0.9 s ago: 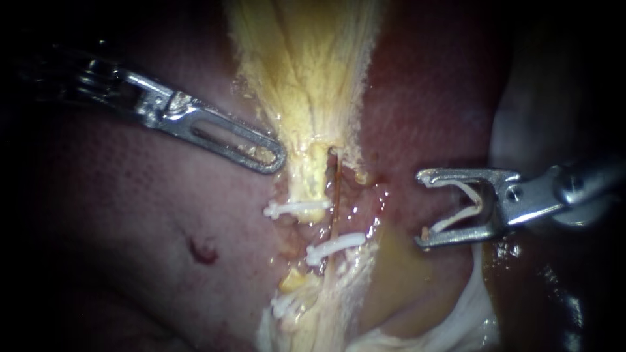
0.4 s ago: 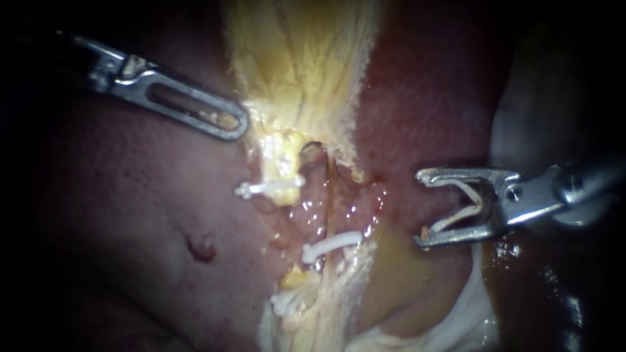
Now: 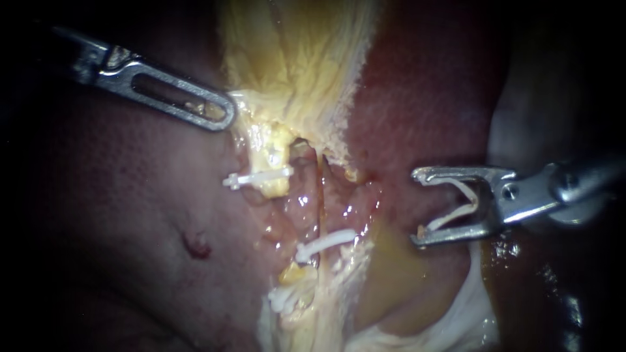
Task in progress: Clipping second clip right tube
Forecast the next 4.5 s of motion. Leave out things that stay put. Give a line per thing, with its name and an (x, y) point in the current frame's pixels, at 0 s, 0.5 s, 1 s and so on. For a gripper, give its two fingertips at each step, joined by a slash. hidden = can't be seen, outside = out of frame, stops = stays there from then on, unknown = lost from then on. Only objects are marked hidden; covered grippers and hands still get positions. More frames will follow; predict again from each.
white V-shaped clip: (449, 203) (404, 220) (381, 221) (358, 222) (335, 223) (324, 238) (320, 257) (319, 268) stops
white curved clip: (326, 243) (326, 244) (326, 245) (326, 245) (326, 245) (324, 250) (321, 259) stops
right gripper: (412, 175)/(413, 241) (368, 194)/(367, 258) (348, 198)/(344, 258) (327, 201)/(321, 258) (307, 205)/(298, 258) (297, 224)/(293, 274) (288, 245)/(292, 295) (282, 257)/(291, 308) (282, 259)/(290, 297) (283, 260)/(290, 290)

